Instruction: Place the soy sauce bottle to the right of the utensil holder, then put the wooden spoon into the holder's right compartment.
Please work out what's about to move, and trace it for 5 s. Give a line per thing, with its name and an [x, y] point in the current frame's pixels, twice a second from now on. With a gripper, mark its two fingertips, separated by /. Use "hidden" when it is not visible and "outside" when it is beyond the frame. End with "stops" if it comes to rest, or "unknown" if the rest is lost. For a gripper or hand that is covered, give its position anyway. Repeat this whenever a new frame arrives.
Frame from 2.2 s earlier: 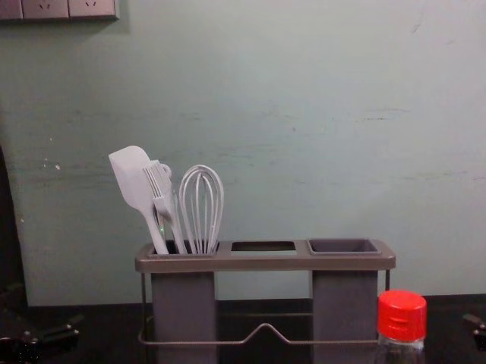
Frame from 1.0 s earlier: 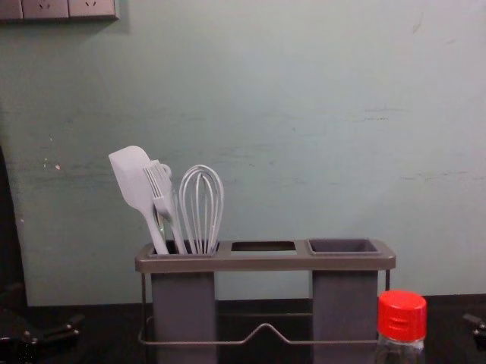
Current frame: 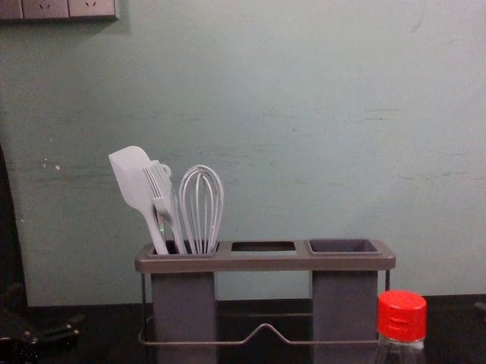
soy sauce bottle with red cap: [401, 334] [401, 334] [401, 334] [401, 334] [401, 334] [401, 334] [401, 334] [401, 334] [402, 333] [405, 329] [412, 324]
robot's right gripper: [481, 314]/outside outside outside outside outside/[462, 314] [401, 359]/[426, 304] [360, 336]/[394, 294] [348, 339]/[385, 298] [351, 333]/[381, 299] [361, 322]/[375, 307] [367, 310]/[381, 294]

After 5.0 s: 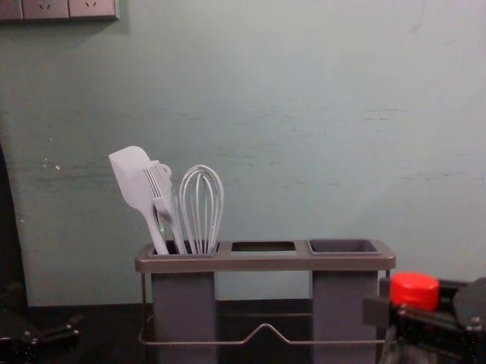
soy sauce bottle with red cap: [412, 324] hidden hidden [478, 305] [464, 296] [453, 299] [447, 300] [441, 300] [436, 300] [434, 304] [434, 304]
robot's right gripper: [367, 310]/[381, 294] [455, 266]/[467, 255] outside [466, 226]/[480, 219] [439, 226]/[454, 220] [424, 240]/[439, 234] [412, 244]/[427, 237] [405, 248]/[420, 240] [406, 247]/[421, 239] [398, 250]/[428, 235] [395, 253]/[434, 233]

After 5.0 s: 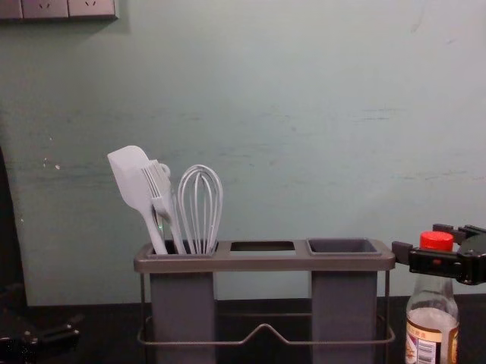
robot's right gripper: [395, 253]/[434, 233] [412, 235]/[452, 216] [432, 193]/[472, 174] [411, 240]/[441, 212] outside/[374, 333] outside outside outside outside outside outside

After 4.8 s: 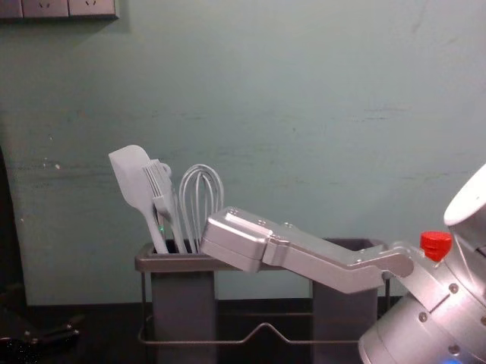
wooden spoon: hidden hidden hidden hidden hidden hidden hidden [266, 328] [339, 243] [319, 150] [305, 111]
robot's right gripper: outside outside outside outside outside outside outside [226, 349]/[262, 295] [255, 199]/[301, 165] [255, 108]/[305, 89] [251, 68]/[300, 52]

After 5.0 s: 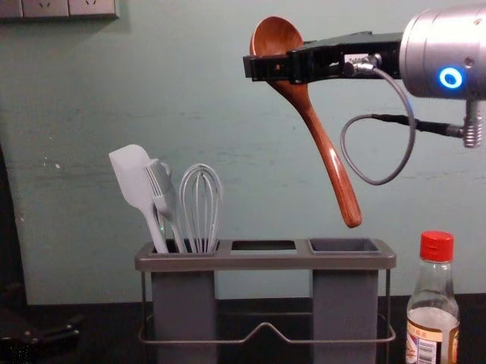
wooden spoon: [305, 111] [307, 126] [299, 142] [307, 165] [312, 186] [314, 205] [317, 224] [318, 236] [320, 239] [320, 239] [323, 251]
robot's right gripper: [251, 68]/[300, 52] [256, 83]/[302, 69] [250, 100]/[295, 86] [255, 122]/[300, 107] [263, 148]/[308, 133] [268, 170]/[312, 154] [271, 188]/[315, 171] [275, 198]/[320, 181] [277, 202]/[322, 183] [277, 202]/[322, 184] [273, 204]/[327, 182]

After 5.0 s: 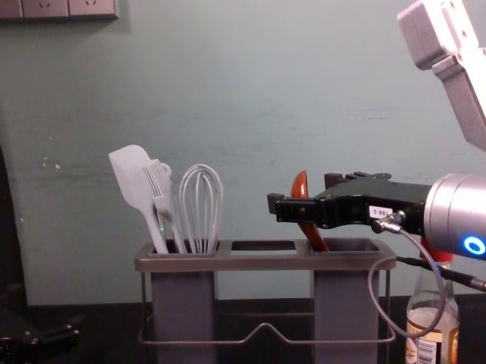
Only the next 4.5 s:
robot's right gripper: [273, 204]/[327, 182] [274, 184]/[329, 161] [306, 135]/[365, 117] [399, 181]/[461, 160] [450, 285]/outside [453, 294]/outside [461, 289]/outside stops

